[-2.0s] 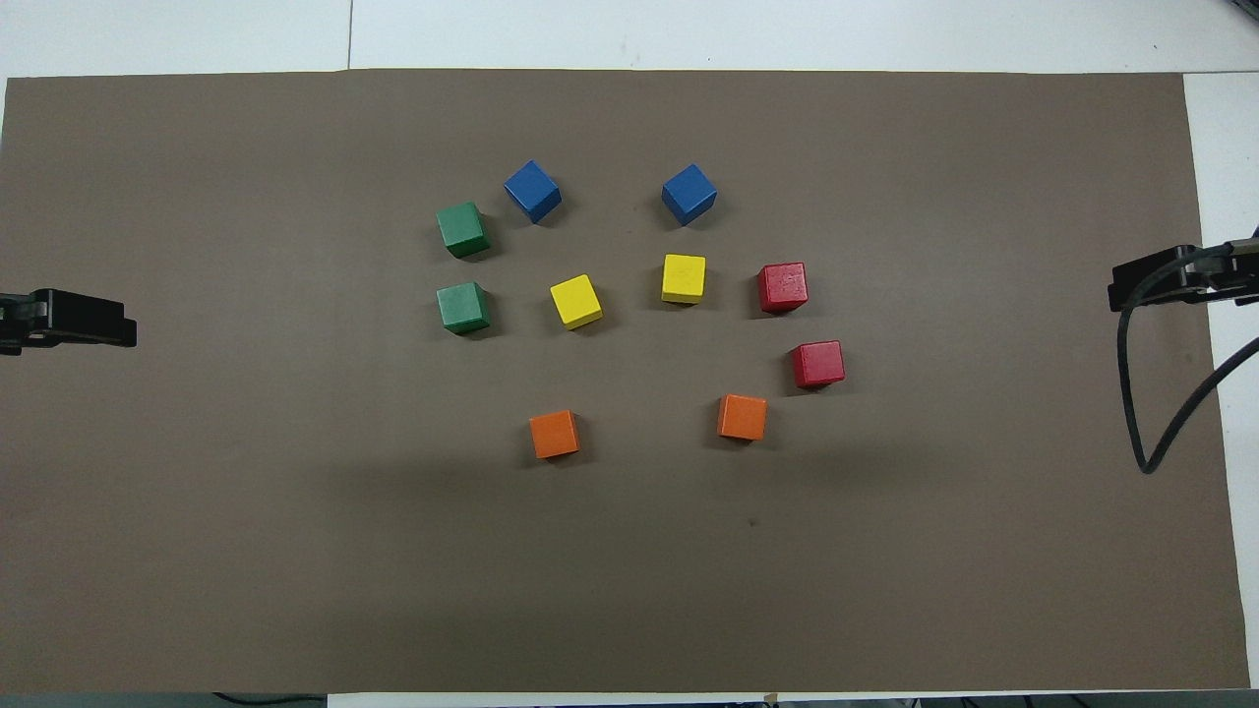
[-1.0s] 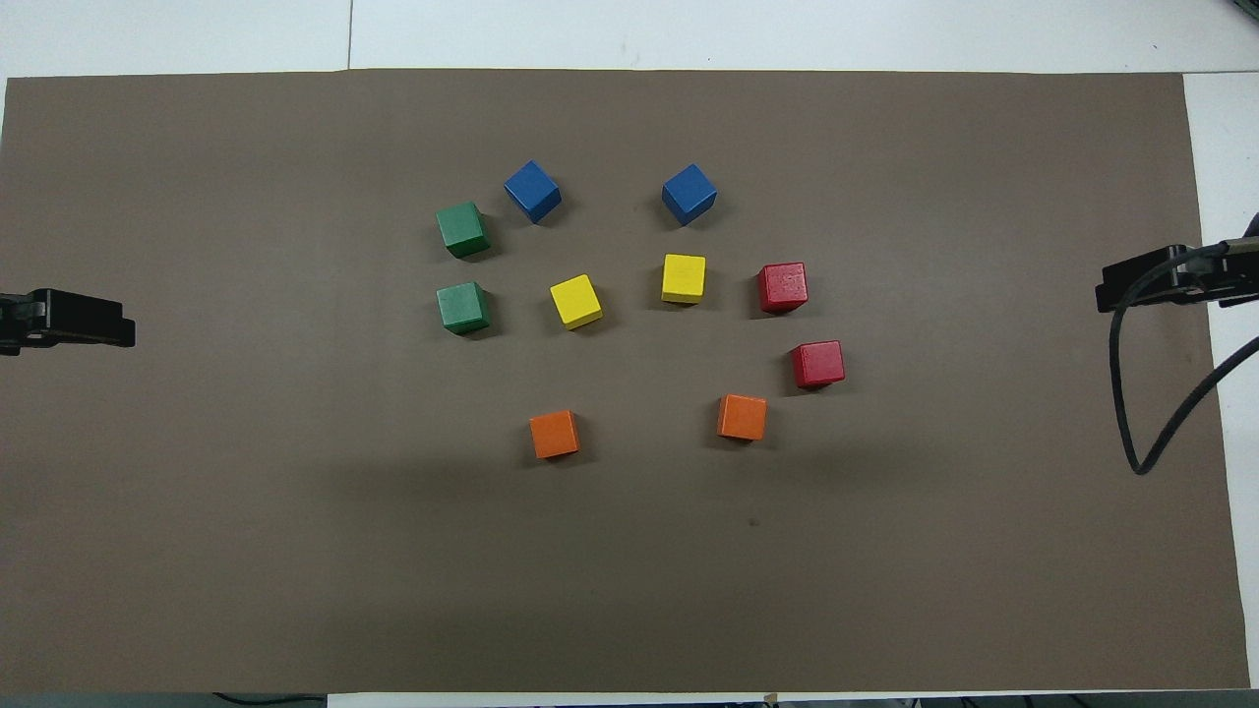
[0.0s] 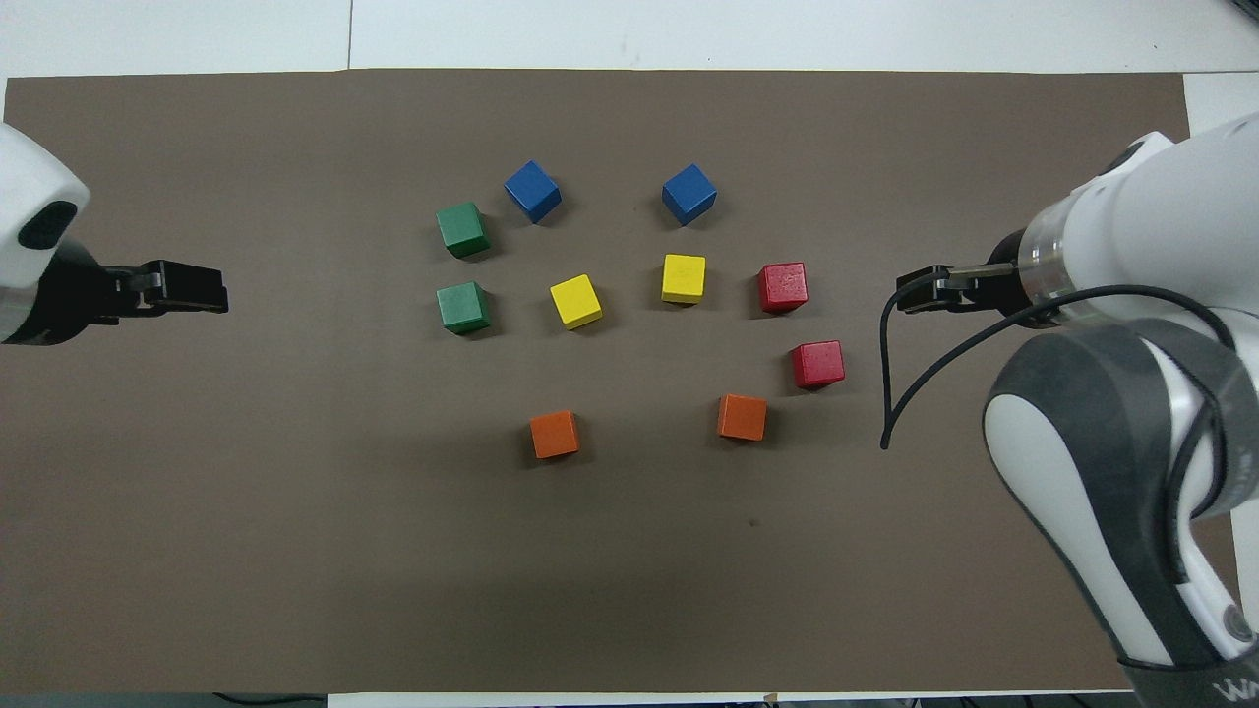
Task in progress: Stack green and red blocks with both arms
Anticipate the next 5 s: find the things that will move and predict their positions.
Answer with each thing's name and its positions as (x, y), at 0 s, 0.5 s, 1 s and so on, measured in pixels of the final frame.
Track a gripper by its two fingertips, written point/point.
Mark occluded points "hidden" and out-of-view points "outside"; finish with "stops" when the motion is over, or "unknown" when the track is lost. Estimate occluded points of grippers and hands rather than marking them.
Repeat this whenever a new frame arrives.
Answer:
green block: (464, 309) (464, 309) (464, 309) (464, 309) (464, 309) (464, 309) (464, 307) (327, 294) (147, 322) (144, 350) (166, 347)
red block: (818, 364) (818, 364) (818, 364) (818, 364) (818, 364) (885, 332) (966, 303) (995, 295) stops
robot's left gripper: (216, 298)/(113, 311) (352, 284)/(264, 293) (450, 274)/(374, 289) (479, 280)/(410, 298) (484, 281)/(420, 305) (493, 284)/(431, 308) (485, 292)/(448, 305) (360, 277)/(317, 289) (168, 308)/(122, 315) (165, 341)/(123, 347) (189, 339)/(148, 342)
robot's right gripper: (1007, 300)/(912, 301) (899, 318)/(820, 315) (876, 341)/(803, 338) (863, 352)/(792, 351) (843, 358)/(800, 358) (914, 319)/(872, 323) (1022, 281)/(980, 286) (1023, 283)/(982, 287) (1018, 290)/(978, 293) (1023, 291)/(983, 293) (1064, 284)/(992, 288)

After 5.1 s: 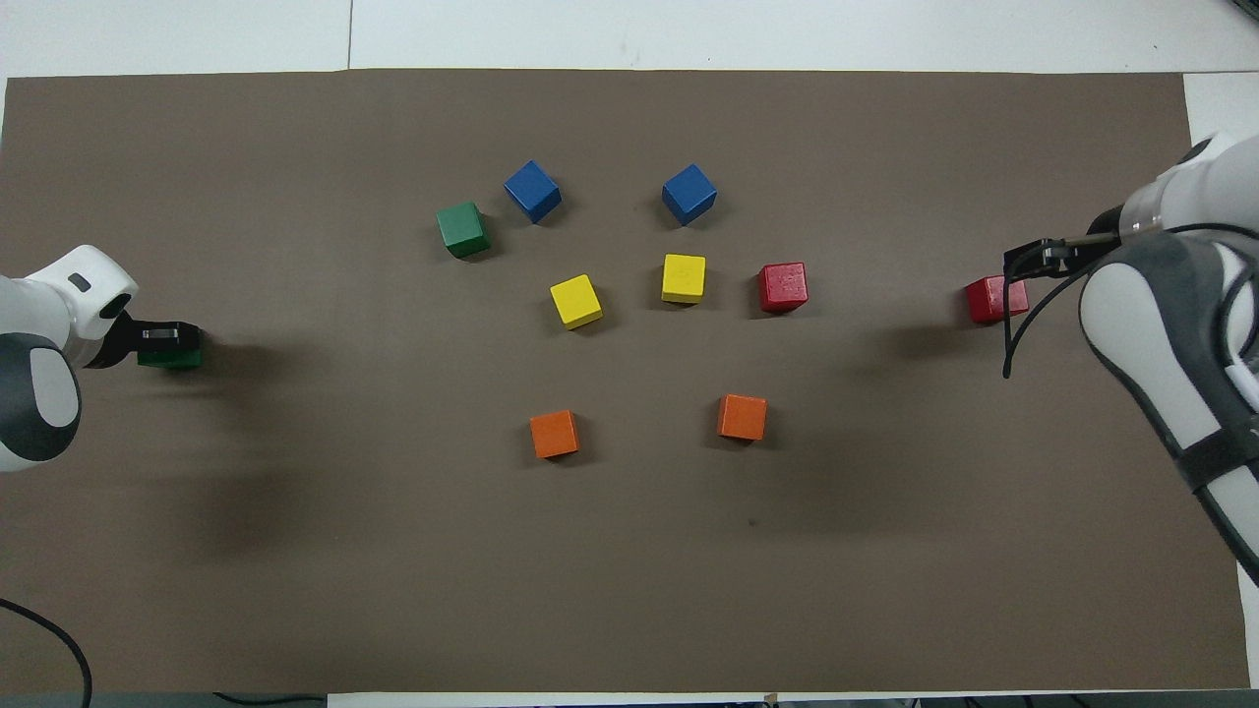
green block: (464, 230) (464, 230) (464, 230) (464, 230) (464, 230) (464, 230) (464, 230) (464, 232) (462, 237) (317, 264) (149, 294)
red block: (783, 287) (783, 287) (783, 287) (783, 287) (783, 287) (785, 287) (883, 274) (1057, 280) (1048, 281) (1037, 281) (1024, 283)
robot's left gripper: (189, 339)/(149, 341) (196, 341)/(142, 341) (161, 301)/(86, 297) (308, 237)/(231, 257) (437, 205)/(371, 238) (466, 189)/(405, 224) (490, 198)/(428, 224) (488, 209)/(425, 230) (479, 226)/(443, 238) (376, 213)/(335, 225) (179, 286)/(132, 289)
robot's right gripper: (1086, 272)/(1008, 274) (962, 221)/(873, 223) (861, 216)/(788, 215) (834, 243)/(762, 243) (825, 263)/(756, 264) (806, 280)/(751, 282) (904, 259)/(859, 262) (1091, 270)/(1040, 276) (1072, 275)/(1025, 280) (1064, 270)/(1020, 274) (1046, 274)/(1003, 279)

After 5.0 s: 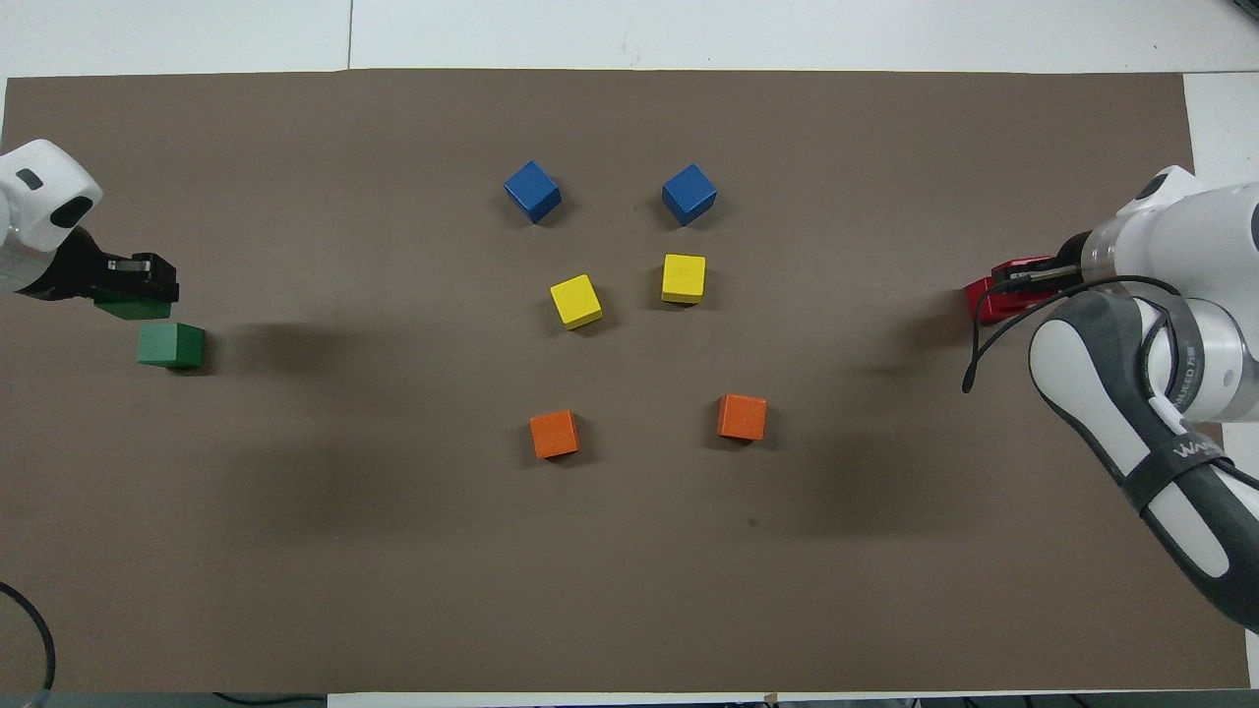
green block: (134, 297) (123, 323) (132, 333) stops
robot's left gripper: (169, 290)/(123, 293) (155, 324)/(112, 326) (160, 332)/(118, 332) (165, 333)/(123, 333) (170, 333)/(128, 334) (179, 333)/(106, 331) (126, 297)/(46, 293) (90, 264)/outside (68, 264)/outside (61, 307)/outside (101, 325)/outside
robot's right gripper: (1045, 276)/(1002, 280) (1039, 282)/(996, 287) (1038, 282)/(995, 289) (1038, 281)/(995, 288) (1058, 277)/(985, 289) (1078, 277)/(1002, 289) (1116, 304)/(1019, 319) (1173, 325)/(1062, 339) (1189, 299)/(1080, 309) (1203, 302)/(1093, 310) (1205, 315)/(1096, 322)

